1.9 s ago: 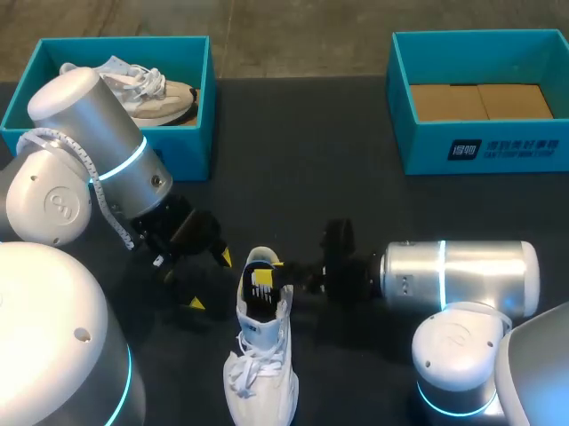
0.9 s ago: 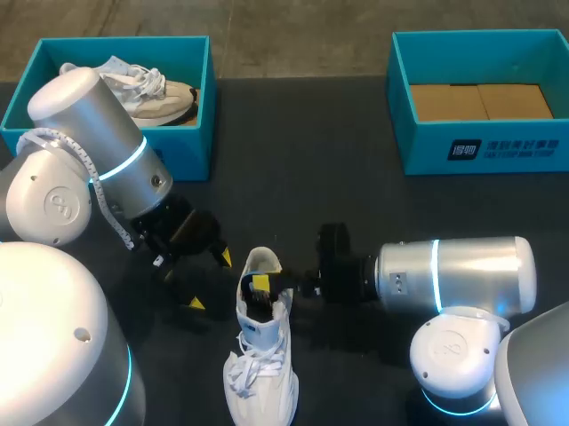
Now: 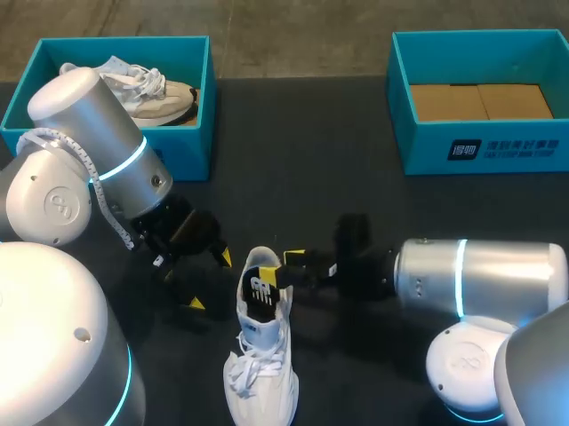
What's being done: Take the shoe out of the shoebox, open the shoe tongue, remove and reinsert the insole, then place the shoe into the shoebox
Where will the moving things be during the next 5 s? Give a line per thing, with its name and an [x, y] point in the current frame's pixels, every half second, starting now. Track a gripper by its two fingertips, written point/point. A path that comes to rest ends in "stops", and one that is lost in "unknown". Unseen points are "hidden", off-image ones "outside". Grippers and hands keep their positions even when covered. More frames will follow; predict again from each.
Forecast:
robot's left gripper: [224, 268]/[201, 307] [224, 268]/[201, 307] [224, 268]/[201, 307] [219, 265]/[195, 303] [192, 257]/[164, 294] [181, 249]/[151, 287] [172, 241]/[141, 278] [153, 233]/[121, 268] [151, 224]/[118, 257] stops
robot's right gripper: [261, 274]/[283, 260] [281, 268]/[292, 260] [288, 265]/[288, 265] [290, 268]/[290, 268] [280, 272]/[280, 272] [277, 265]/[277, 265] [261, 261]/[261, 261] [254, 279]/[254, 279] [248, 273]/[248, 273] [253, 277]/[253, 277] [256, 274]/[256, 274]

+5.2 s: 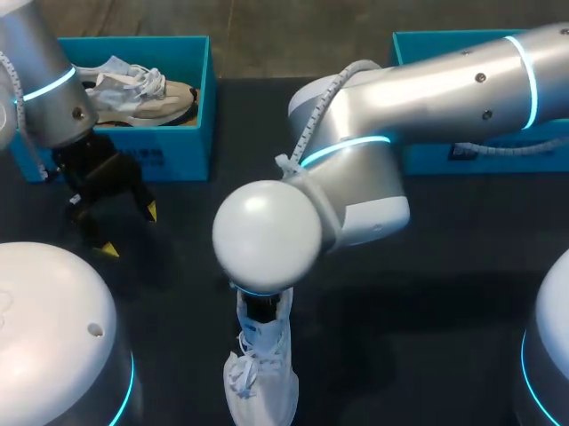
robot's right gripper: [257, 271]/[257, 271] [265, 272]/[265, 272] [269, 285]/[269, 285] [267, 301]/[267, 301] [262, 278]/[262, 278] [264, 272]/[264, 272] [265, 282]/[265, 282] [266, 291]/[266, 291] [262, 273]/[262, 273] [262, 283]/[262, 283] [262, 281]/[262, 281]

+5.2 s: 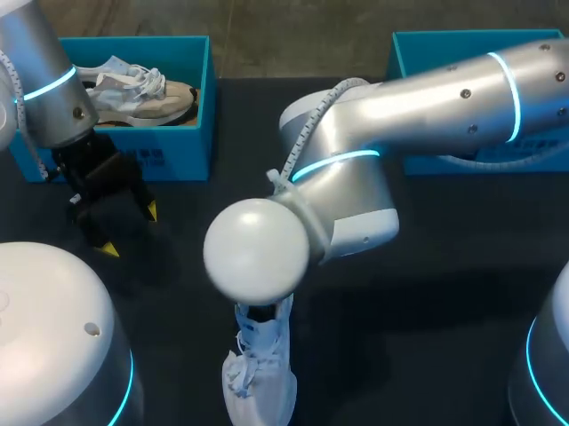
robot's right gripper: [259, 277]/[259, 277] [264, 292]/[264, 292] [264, 301]/[264, 301] [263, 304]/[263, 304] [260, 287]/[260, 287] [247, 301]/[265, 296] [232, 316]/[273, 302] [226, 325]/[276, 309] [227, 316]/[278, 300] [224, 321]/[274, 303] [225, 330]/[275, 310]

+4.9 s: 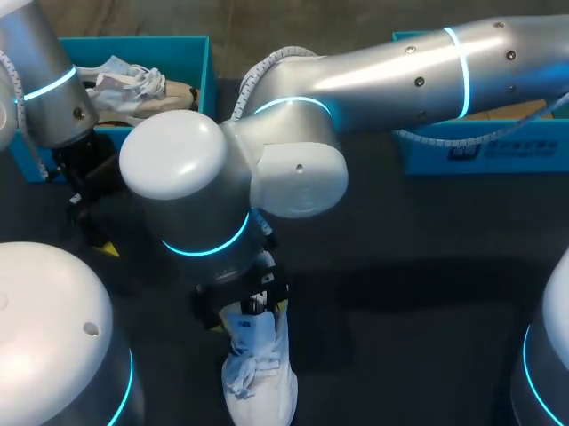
robot's right gripper: [224, 326]/[275, 307] [226, 340]/[276, 319] [227, 351]/[279, 322] [228, 361]/[275, 330] [248, 360]/[269, 346] [250, 371]/[271, 356] [248, 354]/[264, 343] [254, 330]/[267, 323] [260, 314]/[274, 309] [250, 325]/[266, 317] [246, 335]/[262, 327]

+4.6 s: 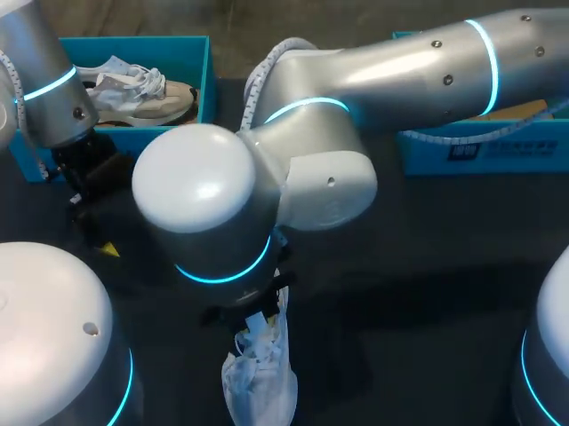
robot's right gripper: [248, 328]/[264, 320] [247, 334]/[263, 327] [250, 318]/[264, 313] [240, 303]/[259, 296] [236, 285]/[264, 274] [237, 285]/[272, 246] [250, 286]/[260, 240] [253, 275]/[253, 231] [263, 275]/[261, 233] [259, 274]/[259, 244] [259, 274]/[259, 257]

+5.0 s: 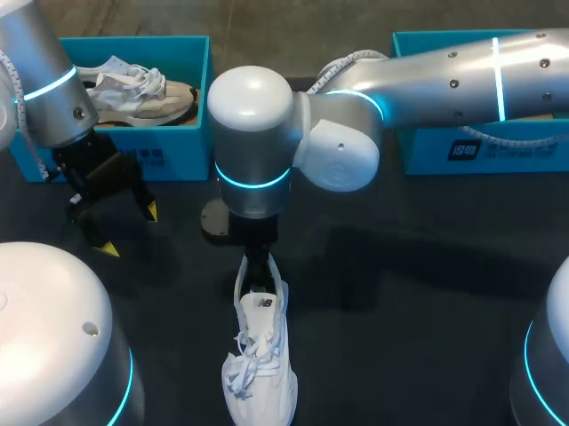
white sneaker: [260, 343] [279, 309] [297, 276] [334, 223] [375, 165] [417, 106] [447, 74] [474, 52] [499, 39] [505, 40] [492, 45]
black insole: [260, 341] [279, 308] [297, 275] [334, 222] [375, 164] [416, 106] [447, 74] hidden hidden hidden hidden
robot's right gripper: [259, 274]/[259, 257] [266, 251]/[267, 245] [290, 193]/[290, 187] [309, 176]/[309, 170] [370, 82]/[368, 76] [396, 46]/[394, 40] [417, 28]/[415, 22] outside outside [548, 8]/[551, 3] [555, 14]/[561, 10]

